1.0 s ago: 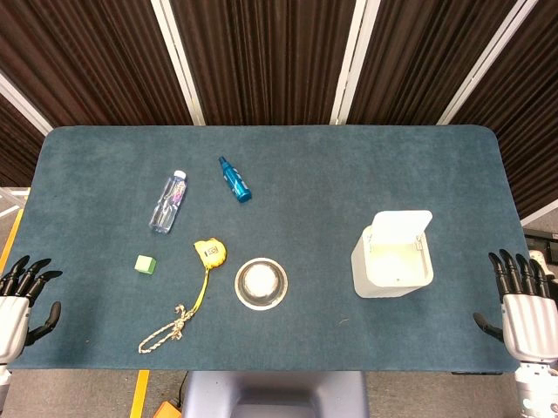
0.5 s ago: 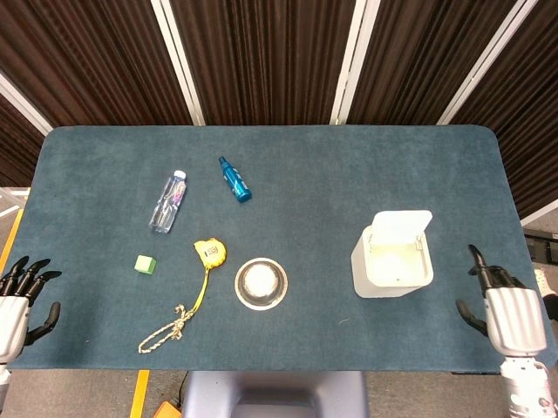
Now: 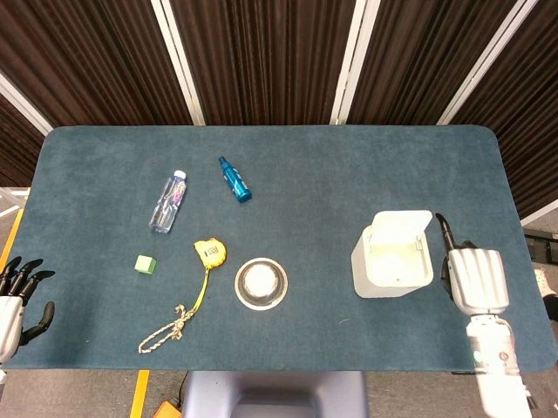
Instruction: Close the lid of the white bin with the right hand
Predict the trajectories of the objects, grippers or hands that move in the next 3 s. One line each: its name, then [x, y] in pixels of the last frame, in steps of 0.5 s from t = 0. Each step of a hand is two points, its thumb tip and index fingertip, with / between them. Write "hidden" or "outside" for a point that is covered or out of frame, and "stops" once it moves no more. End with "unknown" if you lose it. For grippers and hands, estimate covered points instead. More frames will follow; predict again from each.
white bin lid: [400, 226] [400, 227] [399, 232] [398, 242] [398, 254] stops
right hand: [445, 264]/[438, 214] [420, 248]/[412, 203] [407, 257]/[396, 217] [405, 280]/[392, 251] [407, 294]/[391, 266] [412, 292]/[395, 263] [444, 302]/[437, 252]

